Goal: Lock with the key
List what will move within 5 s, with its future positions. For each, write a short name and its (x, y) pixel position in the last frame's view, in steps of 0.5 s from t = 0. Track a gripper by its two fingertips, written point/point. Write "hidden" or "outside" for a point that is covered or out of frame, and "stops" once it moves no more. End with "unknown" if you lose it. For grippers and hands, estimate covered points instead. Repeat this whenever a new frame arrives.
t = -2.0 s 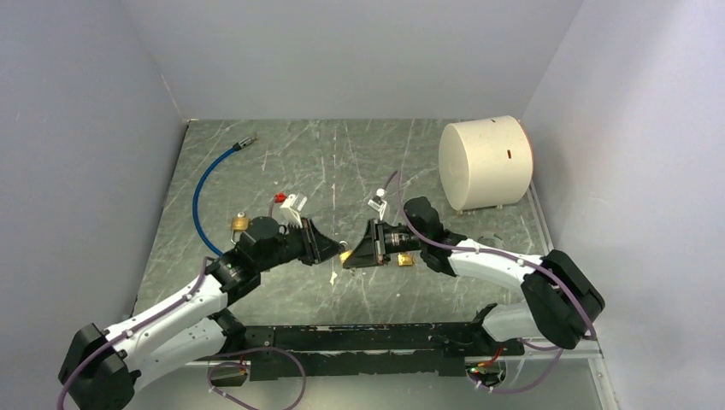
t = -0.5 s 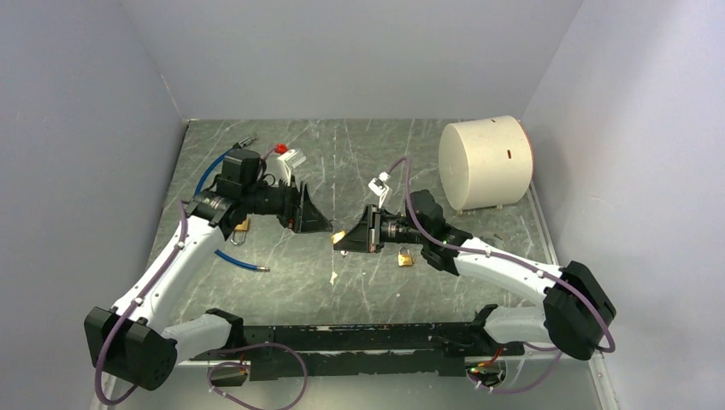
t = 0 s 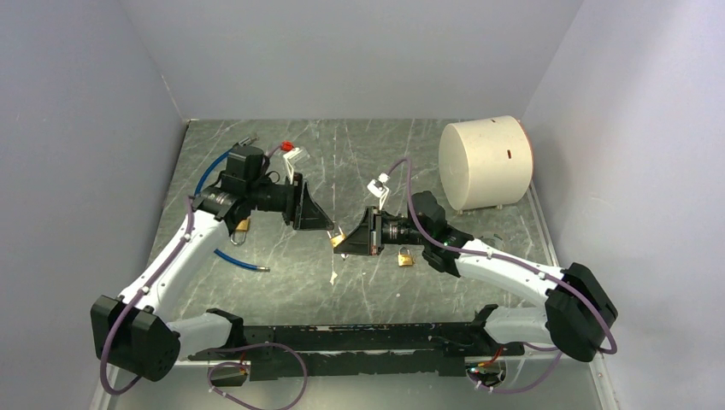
small brass padlock: (336, 238) (336, 236) (333, 236) (329, 241) (329, 250) (329, 257) (328, 259) (327, 261) (327, 261) (329, 256) (331, 247)
robot's left gripper: (328, 218)/(334, 225) (333, 222)/(334, 223) (331, 227)/(331, 227) (326, 228)/(326, 228) (326, 244)/(326, 244) (331, 247)/(331, 247) (327, 249)/(327, 249) (328, 253)/(328, 253) (328, 253)/(328, 253) (330, 248)/(330, 248) (333, 238)/(333, 238)
robot's right gripper: (335, 249)/(336, 249) (334, 248)/(335, 248) (330, 250)/(331, 250) (326, 248)/(327, 249) (328, 261)/(329, 262) (329, 266)/(330, 267) (327, 267)/(328, 268) (328, 270)/(329, 271) (327, 270)/(328, 271) (327, 266)/(328, 267) (329, 255)/(330, 255)

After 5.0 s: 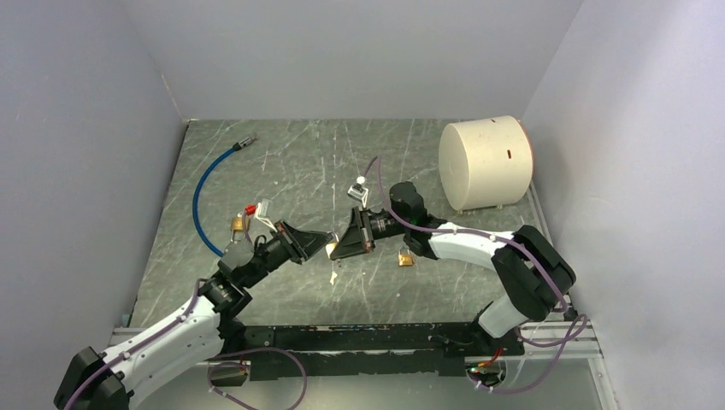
small brass padlock: (331, 246) (333, 242) (344, 226) (347, 230) (340, 241) (337, 244) (333, 247) (329, 250) (327, 249) (327, 253) (327, 257)
robot's left gripper: (333, 238)/(333, 238) (333, 235)/(334, 235) (331, 228)/(337, 230) (323, 214)/(329, 217) (326, 224)/(330, 226) (331, 233)/(332, 234) (331, 235)/(331, 235) (327, 237)/(327, 237) (325, 239)/(326, 239) (328, 247)/(328, 247) (330, 248)/(330, 248)
robot's right gripper: (330, 254)/(331, 255) (334, 251)/(334, 251) (342, 235)/(343, 235) (345, 243)/(347, 243) (339, 253)/(340, 253) (337, 257)/(338, 257) (332, 257)/(333, 258) (327, 259)/(328, 259) (327, 258)/(328, 259) (330, 264)/(331, 265) (329, 265)/(330, 266)

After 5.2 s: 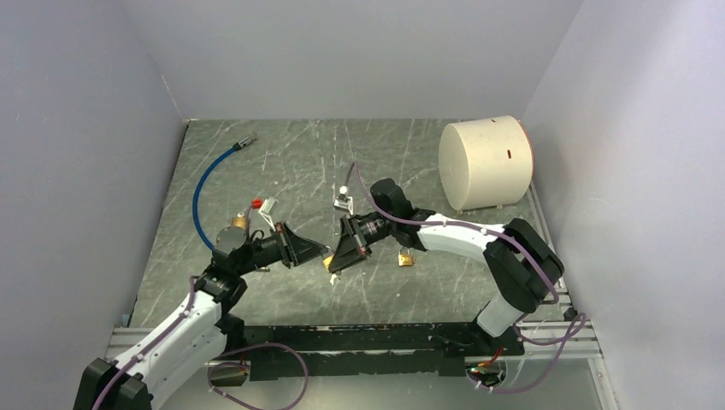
small brass padlock: (327, 259) (323, 253) (324, 241) (331, 225) (326, 226) (324, 230) stops
robot's left gripper: (328, 250)/(328, 250) (321, 244)/(321, 244) (315, 239)/(323, 239) (315, 213)/(325, 215) (326, 218)/(328, 219) (329, 220)/(329, 220) (327, 223)/(327, 223) (327, 226)/(327, 227) (327, 225)/(327, 225) stops
robot's right gripper: (329, 267)/(330, 268) (322, 259)/(323, 260) (319, 253)/(320, 253) (327, 237)/(328, 236) (323, 237)/(324, 237) (320, 239)/(321, 239) (319, 242)/(320, 242) (325, 245)/(328, 244) stops

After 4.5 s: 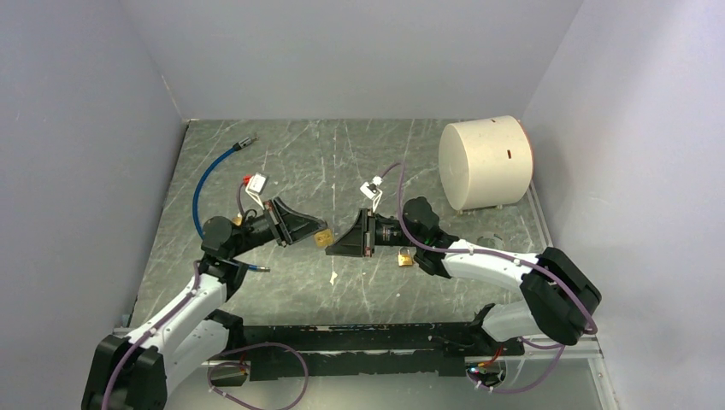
small brass padlock: (324, 236) (323, 234) (323, 234) (324, 234) (325, 237) (326, 239) (326, 241) (325, 239) (325, 237) (342, 257) (366, 264)
robot's left gripper: (326, 223)/(326, 223) (324, 221)/(324, 221) (324, 222)/(324, 222) (326, 220)/(326, 220) (327, 224)/(327, 224) (326, 227)/(326, 227) (326, 228)/(326, 228) (325, 228)/(325, 228) (321, 220)/(322, 220) (351, 259)/(351, 259) (371, 253)/(371, 253)
robot's right gripper: (326, 251)/(327, 250) (324, 248)/(325, 248) (325, 249)/(325, 249) (326, 250)/(326, 250) (328, 254)/(328, 254) (328, 257)/(328, 257) (328, 259)/(329, 259) (332, 266)/(332, 266) (343, 274)/(343, 274) (382, 262)/(382, 263) (402, 261)/(402, 261)

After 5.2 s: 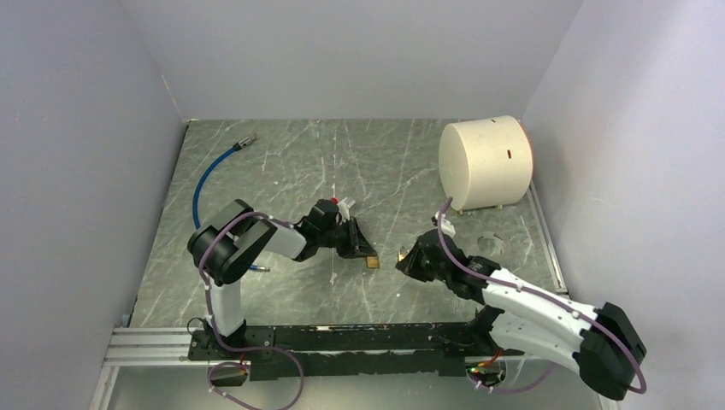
robot's left gripper: (375, 254)/(376, 253) (372, 253)/(386, 248) (362, 249)/(383, 244) (369, 253)/(388, 248) (359, 251)/(384, 246) (336, 233)/(363, 230) (298, 235)/(326, 228) (276, 241)/(306, 233) (229, 236)/(257, 221) (220, 218)/(249, 207) (232, 226)/(255, 217)
robot's right gripper: (398, 265)/(399, 265) (392, 267)/(392, 268) (394, 268)/(394, 268) (393, 267)/(394, 267) (390, 272)/(390, 272) (384, 271)/(385, 271) (383, 264)/(389, 267) (382, 259)/(392, 264) (377, 250)/(399, 258) stops

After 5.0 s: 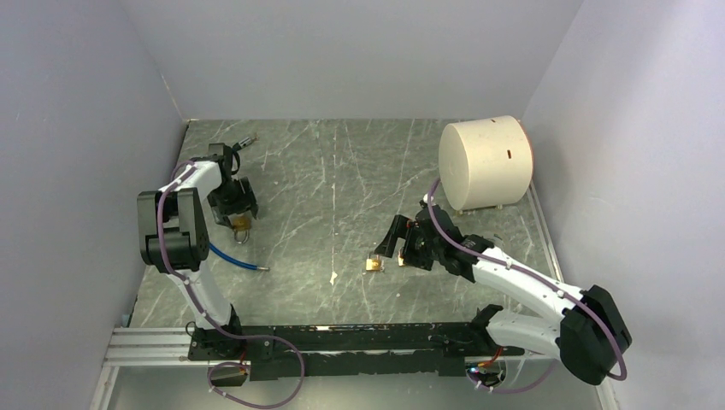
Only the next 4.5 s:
large brass padlock with key: (240, 228) (247, 223) (252, 221) (300, 228) (321, 244) (328, 242) (326, 240) hidden (324, 241) (324, 241)
robot's left gripper: (233, 226)/(255, 218) (237, 228)/(258, 219) (240, 226)/(256, 220) (302, 227)/(317, 229) (312, 244)/(334, 251) (313, 264)/(335, 264) (330, 267)/(350, 263) (325, 255)/(346, 251) (302, 241)/(324, 235) (295, 243)/(315, 234)
robot's right gripper: (377, 251)/(403, 260) (376, 252)/(403, 262) (376, 253)/(402, 263) (378, 251)/(404, 261) (386, 247)/(412, 259) (383, 251)/(408, 263) (381, 252)/(407, 265) (378, 250)/(404, 262) (360, 255)/(384, 263) (339, 237)/(364, 235)

